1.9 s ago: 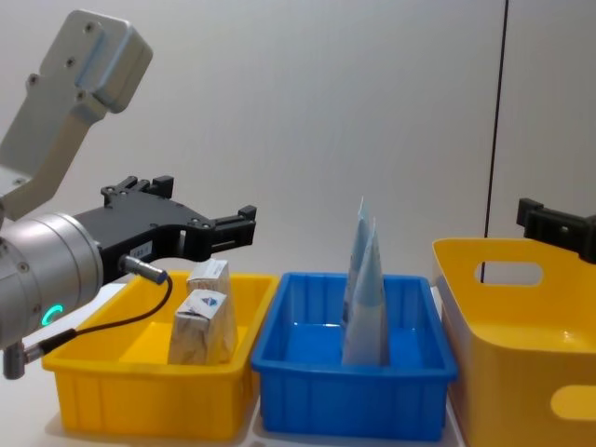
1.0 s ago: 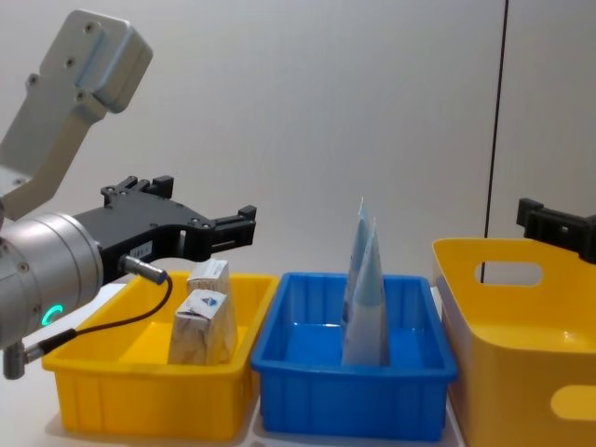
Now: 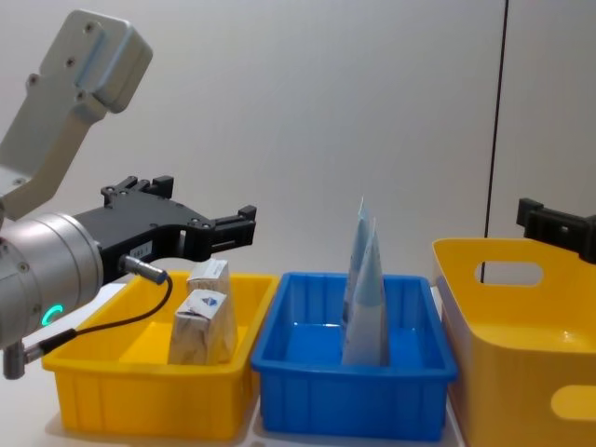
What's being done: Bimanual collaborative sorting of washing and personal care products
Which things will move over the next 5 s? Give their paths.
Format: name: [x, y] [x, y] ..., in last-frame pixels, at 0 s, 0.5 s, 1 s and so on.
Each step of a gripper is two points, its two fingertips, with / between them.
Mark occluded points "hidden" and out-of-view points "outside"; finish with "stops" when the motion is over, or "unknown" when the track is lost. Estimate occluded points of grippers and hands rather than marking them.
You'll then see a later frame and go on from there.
leaf-patterned tissue pack: [198, 343] [198, 343] [198, 343] [198, 343] [198, 343] [198, 343] [196, 342] [194, 342] [190, 341] [189, 331] [199, 285]
left gripper: [165, 184]/[249, 216] [161, 207]/[244, 236] [157, 229]/[240, 255] [154, 254]/[235, 285] [151, 278]/[229, 314] [152, 294]/[225, 330] [158, 297]/[223, 326] [164, 300]/[222, 323] [172, 302]/[217, 319] [177, 292]/[214, 307] [183, 243]/[221, 259]

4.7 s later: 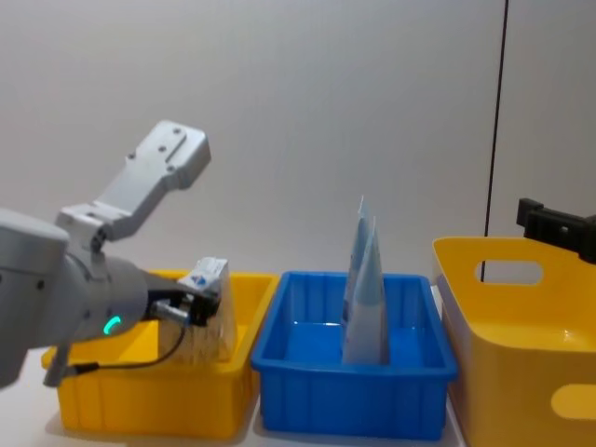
leaf-patterned tissue pack: [190, 325] [205, 259] [220, 192] [253, 169] [305, 177] [369, 216] [402, 250] [436, 283] [458, 305] stops
left gripper: [177, 285]/[214, 301] [187, 216]/[226, 231] [198, 146]/[238, 161] [233, 119]/[269, 134] [285, 122]/[320, 140] [351, 149]/[386, 176] [388, 174]/[421, 208] [424, 199]/[456, 240] [448, 216]/[479, 261] stops
right gripper: [523, 211]/[594, 201] [523, 211]/[594, 201] [523, 211]/[594, 201] [523, 211]/[594, 201] [523, 211]/[594, 201] [523, 211]/[594, 201] [523, 211]/[594, 201] [523, 211]/[594, 201] [523, 212]/[594, 202] [527, 220]/[594, 207] [544, 237]/[594, 219]

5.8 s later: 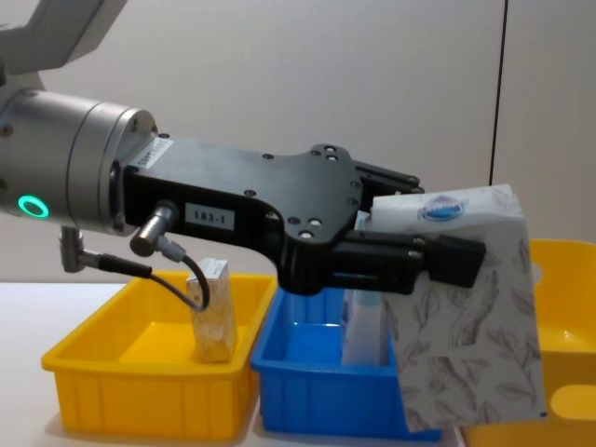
leaf-patterned tissue pack: [460, 308] [460, 308] [460, 308] [460, 308] [460, 308] [460, 308] [460, 308] [460, 308] [462, 308] [472, 310] [495, 315]
left gripper: [451, 218]/[481, 264] [451, 218]/[481, 264] [451, 218]/[481, 264] [451, 218]/[481, 264] [451, 218]/[481, 264] [451, 218]/[481, 264] [451, 218]/[481, 264] [452, 217]/[482, 266] [460, 212]/[483, 271] [460, 200]/[481, 268] [448, 178]/[474, 252]
right gripper: outside outside outside [556, 378]/[547, 278] [528, 382]/[524, 281] [489, 366]/[495, 269] [464, 356]/[476, 265] [457, 348]/[468, 275] [458, 338]/[468, 281] [467, 335]/[476, 286] [490, 340]/[499, 292]

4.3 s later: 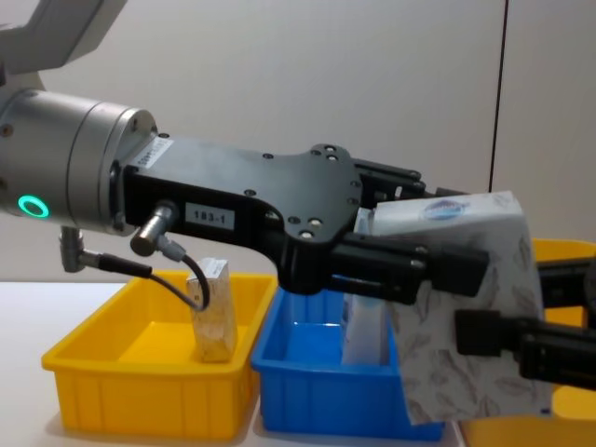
leaf-patterned tissue pack: [463, 307] [486, 313] [509, 318] [538, 282] [573, 217] hidden hidden hidden hidden [594, 197] [593, 227]
left gripper: [465, 209]/[484, 274] [453, 187]/[477, 258] [441, 165]/[470, 242] [412, 142]/[454, 203] [413, 149]/[465, 202] [387, 163]/[440, 214] [353, 177]/[405, 228] [320, 191]/[369, 242] [304, 198]/[351, 248] [299, 200]/[346, 250] [298, 201]/[345, 250]
right gripper: [458, 332]/[468, 284] [481, 338]/[490, 290] [504, 343]/[512, 295] [530, 304]/[541, 263] [564, 237]/[583, 210] outside outside outside outside outside outside

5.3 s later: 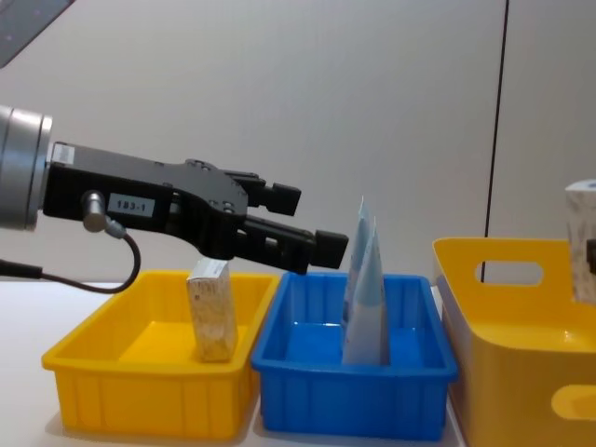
leaf-patterned tissue pack: [590, 243] [506, 314] [498, 328] [495, 333] stops
right gripper: [590, 255]/[594, 243] [570, 266]/[594, 250] [554, 263]/[594, 249] [510, 244]/[594, 233] [449, 222]/[536, 214] [398, 223]/[481, 217] [367, 234]/[444, 225] [351, 254]/[425, 240] [340, 268]/[410, 251] [332, 271]/[398, 254] [341, 271]/[383, 257]

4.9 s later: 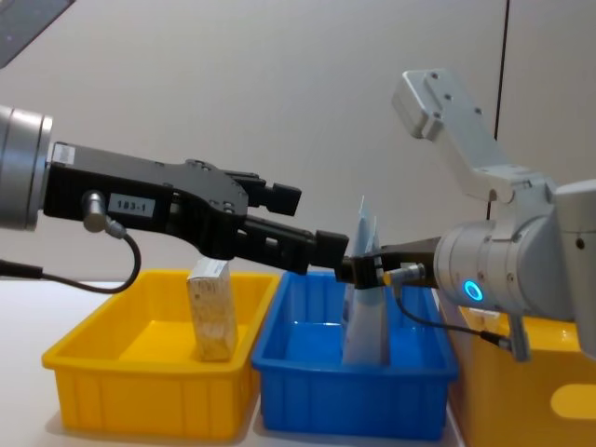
white and light blue tube with red logo: [366, 308] [361, 308] [365, 298] [378, 251] [405, 169] [476, 115] [536, 116] [573, 157] [579, 219] [590, 345] [592, 402]
right gripper: [339, 271]/[386, 256] [350, 269]/[372, 261] [362, 256]/[374, 251] [381, 205]/[392, 201] [415, 119]/[426, 116] [492, 61]/[504, 59] [559, 60]/[570, 58] [591, 99]/[594, 97] [589, 140]/[594, 137] [563, 160]/[594, 156] [545, 168]/[594, 164]

